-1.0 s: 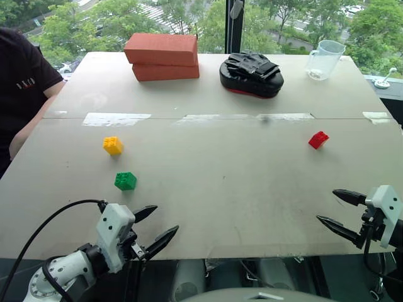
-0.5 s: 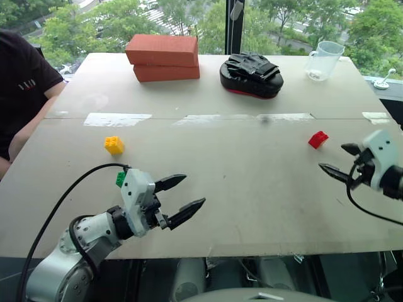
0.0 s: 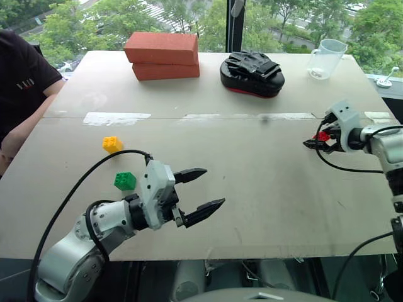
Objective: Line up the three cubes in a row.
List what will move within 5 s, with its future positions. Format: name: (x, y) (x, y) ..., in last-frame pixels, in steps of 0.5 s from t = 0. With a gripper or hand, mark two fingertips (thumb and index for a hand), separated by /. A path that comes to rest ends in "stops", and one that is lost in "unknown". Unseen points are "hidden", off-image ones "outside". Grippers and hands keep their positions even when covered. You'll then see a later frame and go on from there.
red cube: (321, 139) (306, 140) (275, 155) (264, 159) stops
green cube: (125, 181) (125, 181) (125, 181) (125, 181) (125, 181) (125, 181) (126, 177) (156, 169) (203, 163) (224, 160) (225, 159)
left gripper: (207, 170)/(225, 199) (205, 166)/(225, 194) (202, 173)/(221, 202) (199, 175)/(219, 204) (195, 179)/(214, 207) (124, 168)/(155, 172) (114, 173)/(136, 169) (151, 165)/(165, 167) (204, 156)/(210, 167) (228, 151)/(230, 165) (211, 140)/(216, 157)
right gripper: (320, 130)/(303, 143) (303, 130)/(298, 142) (269, 146)/(271, 159) (258, 151)/(261, 164) (256, 148)/(258, 171) (251, 135)/(253, 174) (255, 141)/(256, 183) (271, 150)/(267, 189) (294, 159)/(283, 192) (303, 161)/(288, 192) (296, 158)/(283, 191)
human hand: outside outside (1, 155)/(1, 159) (12, 150)/(3, 165) (14, 151)/(2, 171) (16, 149)/(3, 170) stops

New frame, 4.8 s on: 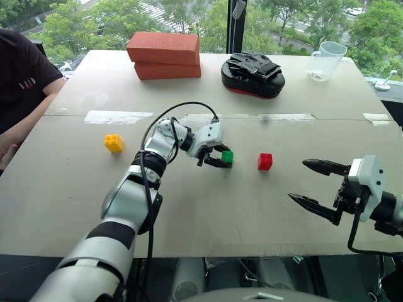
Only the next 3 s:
yellow cube: (113, 145) hidden hidden (127, 139) (152, 138) (172, 150) (189, 159)
left gripper: (230, 150)/(232, 165) (181, 125)/(191, 145) (154, 129)/(167, 140) (128, 133)/(143, 134) (146, 132)/(159, 135) (172, 142)/(179, 151) (193, 150)/(195, 164)
right gripper: (302, 162)/(287, 194) (288, 152)/(276, 187) (281, 151)/(272, 186) (275, 150)/(267, 185) (278, 152)/(270, 187) (285, 154)/(276, 190) (291, 157)/(281, 191)

